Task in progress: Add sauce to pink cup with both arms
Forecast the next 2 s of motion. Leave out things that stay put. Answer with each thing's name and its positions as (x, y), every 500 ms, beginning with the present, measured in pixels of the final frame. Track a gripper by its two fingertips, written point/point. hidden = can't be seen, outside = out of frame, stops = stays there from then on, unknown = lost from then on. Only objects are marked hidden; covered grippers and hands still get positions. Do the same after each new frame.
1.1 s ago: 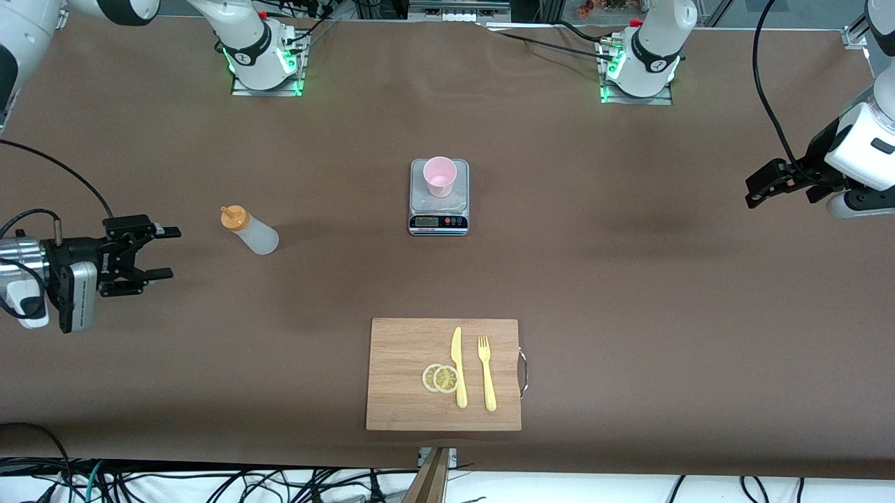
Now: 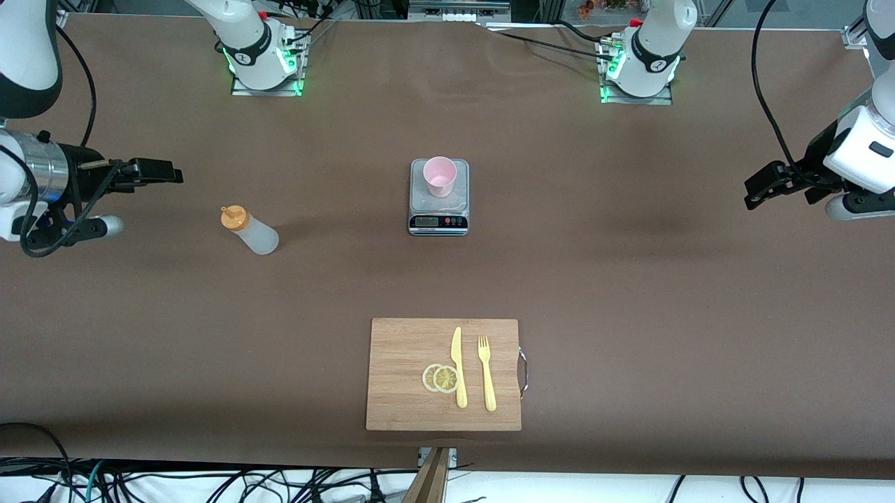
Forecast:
robot's right gripper: (133, 186)/(178, 177) (98, 192)/(150, 185) (53, 194)/(111, 190) (57, 179)/(114, 177) (69, 182)/(124, 180)

